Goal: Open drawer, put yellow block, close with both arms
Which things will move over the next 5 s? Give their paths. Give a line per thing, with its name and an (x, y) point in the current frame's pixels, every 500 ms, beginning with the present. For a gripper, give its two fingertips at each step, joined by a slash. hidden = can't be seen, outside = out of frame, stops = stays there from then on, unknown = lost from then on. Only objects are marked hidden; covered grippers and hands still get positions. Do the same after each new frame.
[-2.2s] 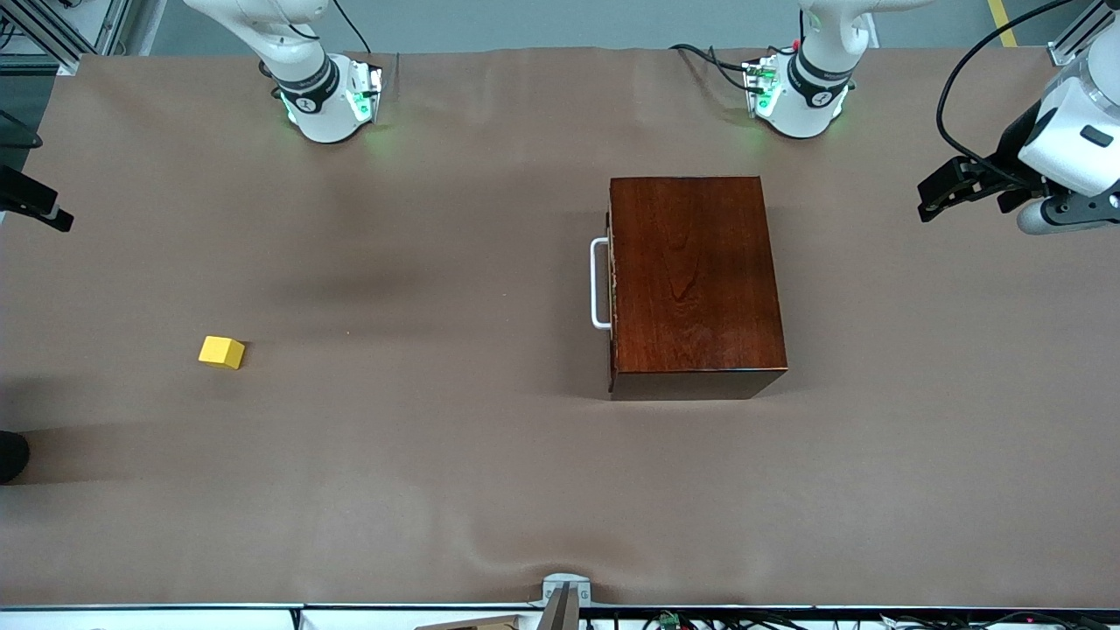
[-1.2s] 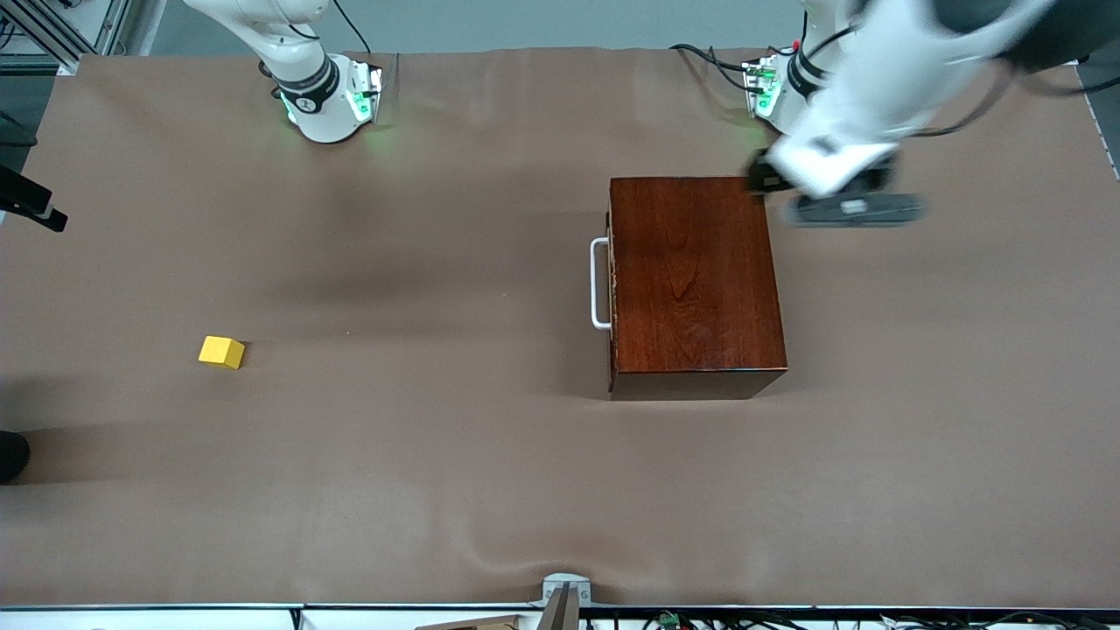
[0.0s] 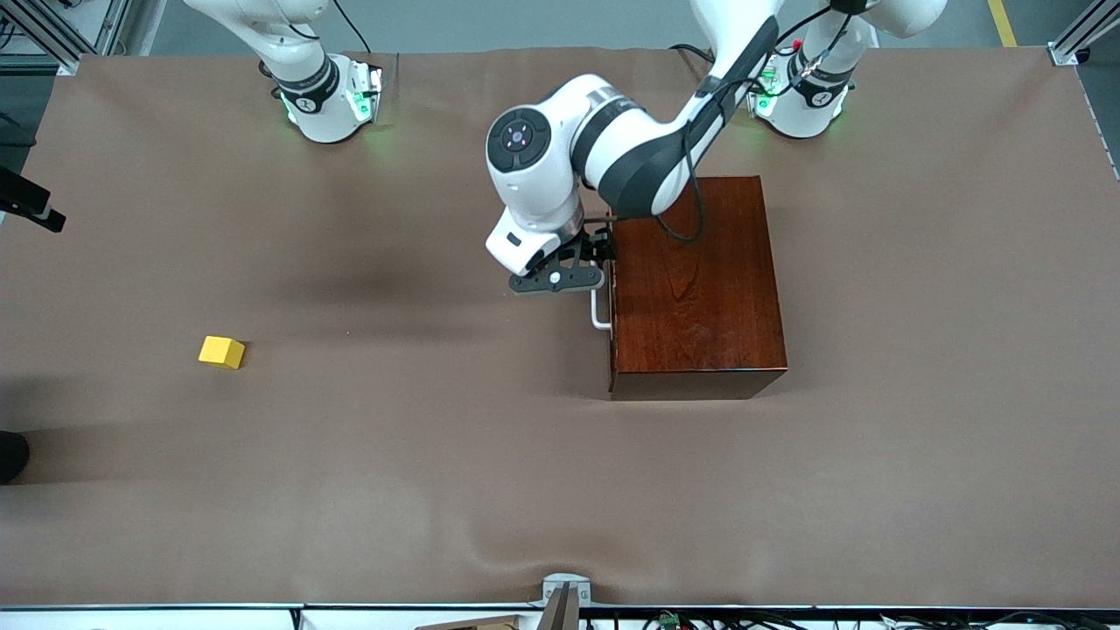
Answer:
wooden drawer with white handle: (686, 285) (686, 285) (686, 285) (685, 285) (680, 285) (671, 285) (662, 285) (655, 285) (648, 285) (639, 285) (633, 286)
robot's left gripper: (544, 271)/(597, 266) (540, 278)/(590, 274) (545, 281)/(593, 279) (549, 280)/(596, 279) (547, 283)/(593, 278) (531, 287)/(578, 281) (519, 287)/(567, 280) (516, 288)/(564, 280) (508, 290)/(556, 281) (501, 291)/(548, 281) (493, 292)/(541, 281)
robot's right gripper: outside/(59, 225) outside/(60, 225) outside/(60, 226) outside/(60, 226) outside/(60, 226) outside/(60, 226) outside/(60, 226) outside/(60, 226) outside/(61, 227) outside/(59, 241) outside/(63, 259)

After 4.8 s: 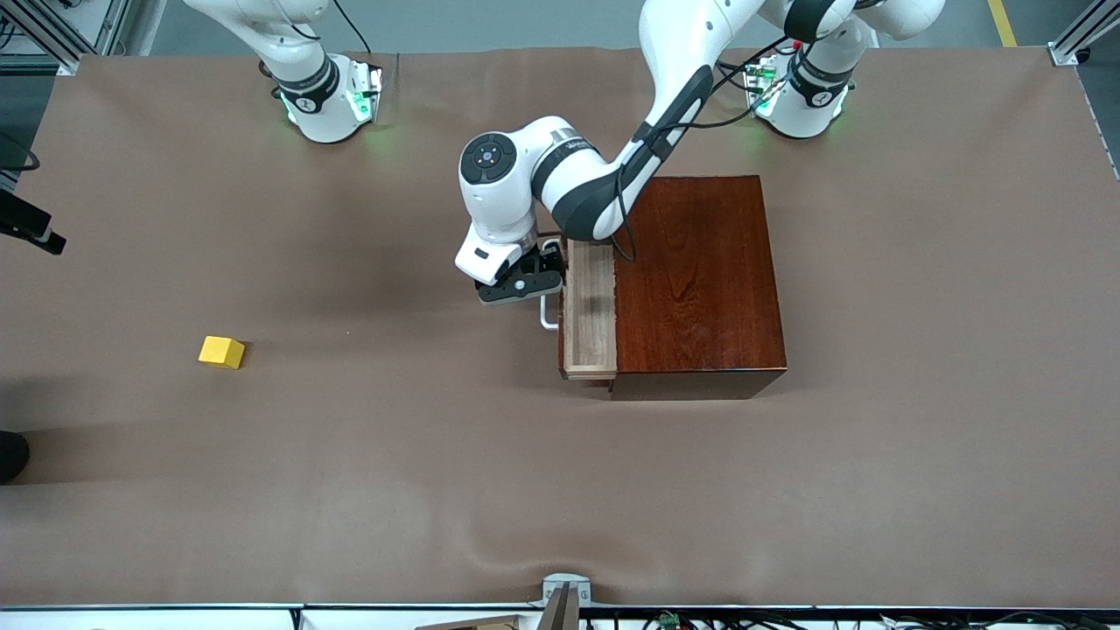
yellow block: (222, 353) (222, 353) (222, 353) (222, 353) (222, 353) (222, 353) (222, 353) (222, 353) (220, 351) (217, 349) (205, 330)
robot's left gripper: (497, 291)/(545, 281) (488, 293)/(536, 282) (480, 294)/(527, 283) (479, 287)/(528, 275) (511, 278)/(567, 259) (625, 276)/(684, 245) (753, 298)/(815, 262) (851, 289)/(914, 252) (937, 243)/(1011, 223) (925, 200)/(1000, 193) (925, 186)/(1000, 185)
robot's right gripper: outside/(59, 249) (10, 269)/(77, 272) (44, 317)/(106, 321) (74, 340)/(132, 343) (106, 363)/(160, 366) (127, 365)/(179, 368) (157, 365)/(206, 366) (182, 352)/(227, 353) (202, 348)/(230, 350) (201, 346)/(229, 347) (165, 337)/(195, 338)

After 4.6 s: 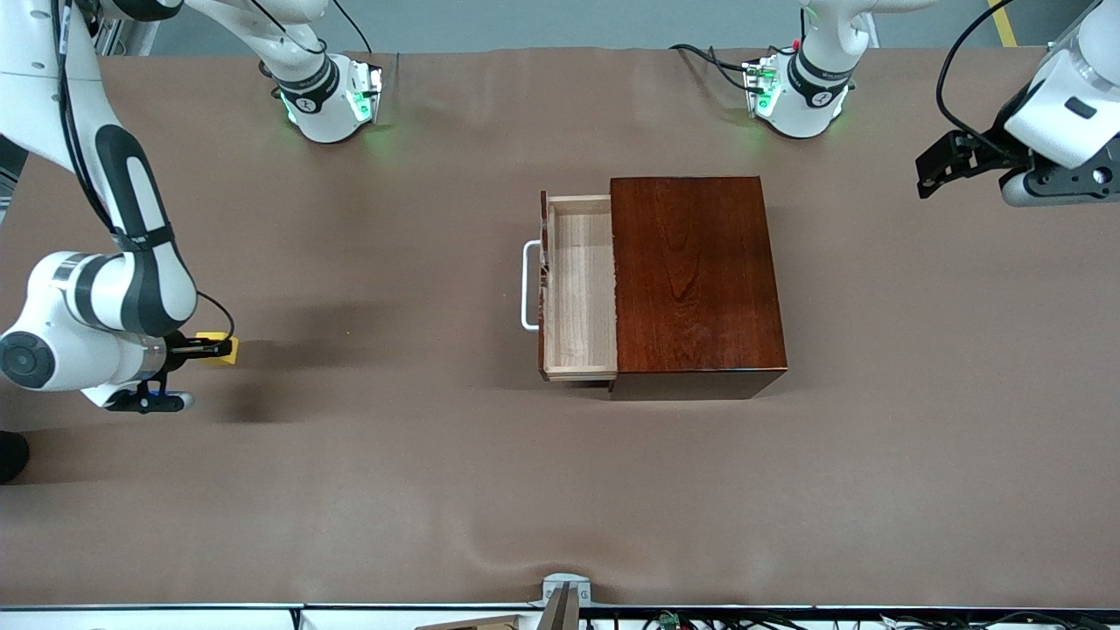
yellow block: (217, 348) (202, 325) (187, 302) (197, 279) (303, 256) (376, 244) (453, 250) (514, 266) (556, 280) (573, 283) (581, 290)
robot's right gripper: (198, 345)/(225, 345) (155, 331)/(186, 332) (158, 299)/(190, 300) (179, 272)/(210, 278) (288, 244)/(319, 260) (364, 229)/(389, 253) (451, 234)/(467, 263) (516, 246)/(523, 277) (559, 266)/(562, 296) (573, 270)/(575, 300) (581, 276)/(583, 305)

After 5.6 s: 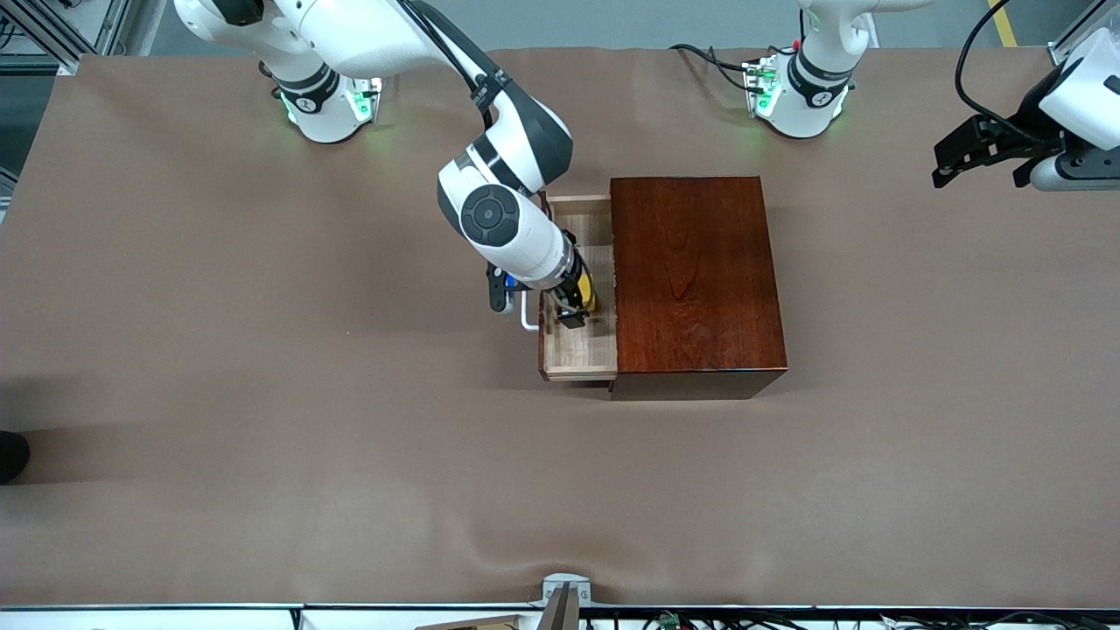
robot's left gripper: (938, 182)/(1013, 181) (939, 182)/(1014, 181) (941, 182)/(1016, 180) (939, 182)/(1014, 181) (937, 181)/(1012, 181) (937, 181)/(1012, 180) (937, 181)/(1013, 180) (937, 180)/(1014, 180) (938, 180)/(1014, 179) (947, 175)/(1026, 175) (848, 175)/(922, 179)
robot's right gripper: (578, 265)/(583, 313) (553, 266)/(560, 320) (506, 275)/(526, 330) (415, 279)/(450, 326) (344, 273)/(385, 318) (235, 288)/(281, 327) (129, 290)/(186, 311) (6, 270)/(85, 274) (16, 238)/(96, 236) (21, 223)/(102, 214) (20, 220)/(101, 212)

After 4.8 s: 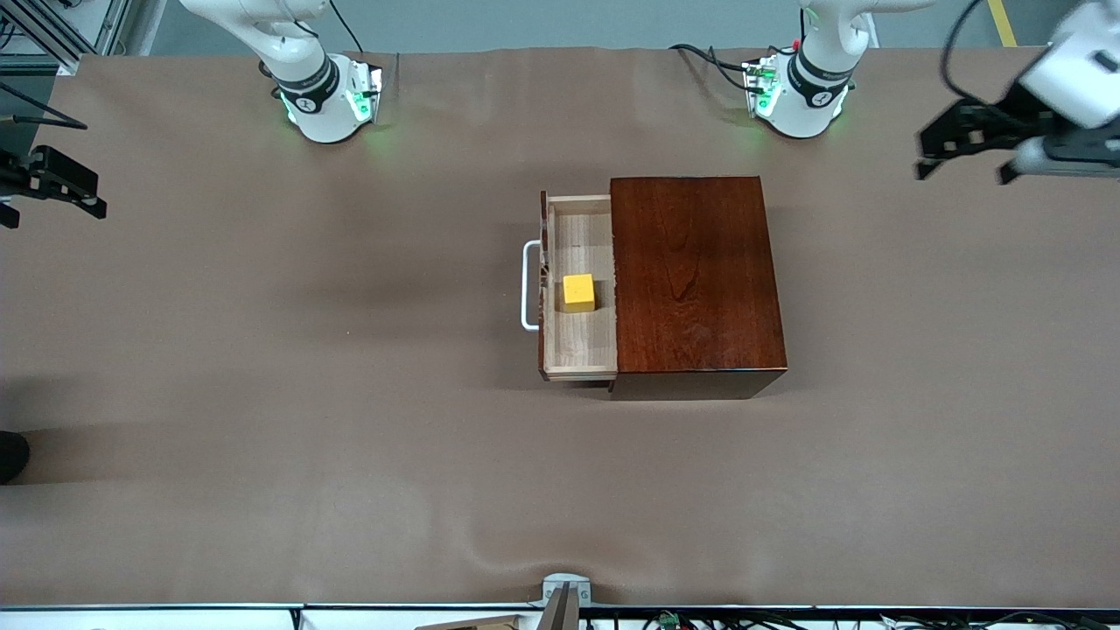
yellow block: (579, 292) (579, 292) (579, 292) (584, 292) (589, 291) (595, 290) (625, 290) hidden hidden hidden hidden
wooden drawer with white handle: (618, 287) (618, 287) (618, 287) (623, 286) (627, 286) (633, 285) (666, 285) (679, 285) stops
robot's left gripper: (923, 175)/(1000, 178) (697, 188)/(765, 184) (511, 248)/(566, 229) (460, 280)/(499, 254) (477, 300)/(511, 271) (498, 307)/(529, 275) (537, 314)/(563, 276) (558, 313)/(581, 272) (568, 316)/(586, 273) (570, 316)/(588, 272) (573, 306)/(595, 259)

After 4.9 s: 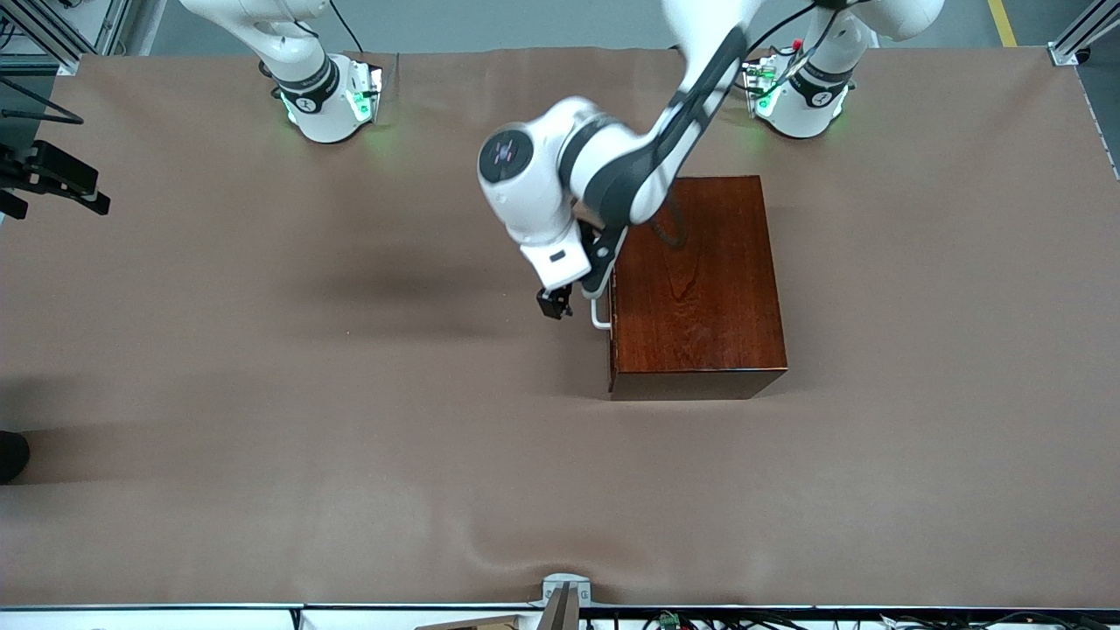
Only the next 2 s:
robot's left gripper: (567, 312)/(587, 267) (646, 298)/(679, 248) (785, 273)/(847, 238) (903, 243)/(978, 228) (940, 230)/(1016, 223)

